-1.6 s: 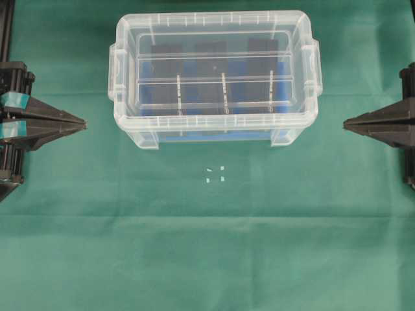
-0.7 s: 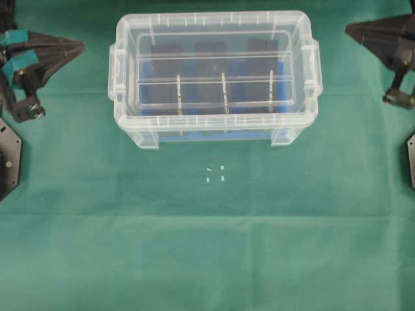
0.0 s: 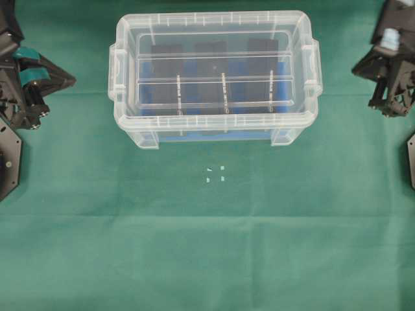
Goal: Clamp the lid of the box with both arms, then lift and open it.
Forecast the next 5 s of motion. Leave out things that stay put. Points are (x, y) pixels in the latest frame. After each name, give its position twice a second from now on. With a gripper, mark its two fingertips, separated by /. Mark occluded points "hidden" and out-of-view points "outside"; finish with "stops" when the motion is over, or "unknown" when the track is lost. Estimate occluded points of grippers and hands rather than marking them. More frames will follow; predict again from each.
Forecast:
robot's left gripper: (73, 74)/(73, 74) (66, 84)/(66, 84) (61, 93)/(61, 93) (62, 94)/(62, 94) (85, 89)/(85, 89) (102, 85)/(102, 85) (112, 82)/(112, 82) (115, 81)/(115, 81) stops
robot's right gripper: (358, 63)/(358, 61) (363, 70)/(364, 68) (365, 66)/(366, 64) (363, 65)/(364, 63) (349, 66)/(350, 64) (327, 64)/(328, 62) (314, 66)/(315, 64) stops

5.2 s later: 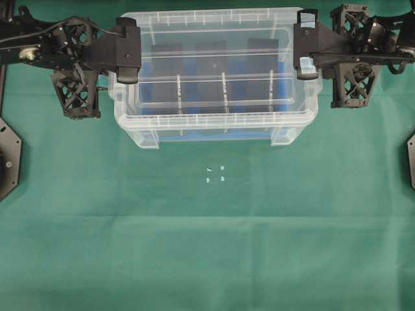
clear plastic lid: (215, 65) (216, 60) (215, 54) (214, 58) (214, 69) (215, 97) (216, 132) (216, 165) (215, 181) (215, 194) (215, 202)
robot's left gripper: (117, 79)/(117, 79) (116, 74)/(116, 74) (112, 68)/(112, 68) (107, 71)/(107, 71) (106, 85)/(106, 85) (107, 114)/(107, 114) (107, 151)/(107, 151) (103, 178)/(103, 178) (104, 193)/(104, 193) (103, 204)/(103, 204) (107, 209)/(107, 209)
robot's right gripper: (313, 63)/(313, 61) (316, 58)/(316, 56) (319, 51)/(319, 49) (321, 50)/(321, 48) (321, 63)/(321, 61) (321, 88)/(322, 86) (324, 122)/(324, 120) (326, 157)/(326, 154) (327, 172)/(327, 169) (324, 189)/(324, 187) (323, 192)/(323, 190)

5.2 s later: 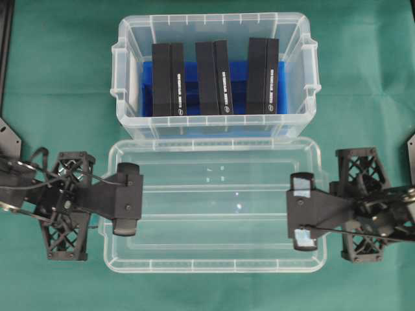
robot's left gripper: (110, 211)/(110, 211) (117, 213)/(117, 213) (111, 209)/(111, 209) (84, 210)/(84, 210) (100, 243)/(100, 243) (115, 262)/(115, 262) (132, 165)/(132, 165) (107, 62)/(107, 62) (81, 54)/(81, 54) (78, 55)/(78, 55) (76, 54)/(76, 54)
robot's right gripper: (320, 194)/(320, 192) (310, 203)/(310, 201) (310, 198)/(310, 196) (337, 193)/(337, 191) (327, 219)/(327, 217) (312, 230)/(312, 228) (328, 121)/(329, 118) (376, 9)/(377, 6) (361, 12)/(362, 10) (359, 16)/(360, 14) (360, 16)/(361, 13)

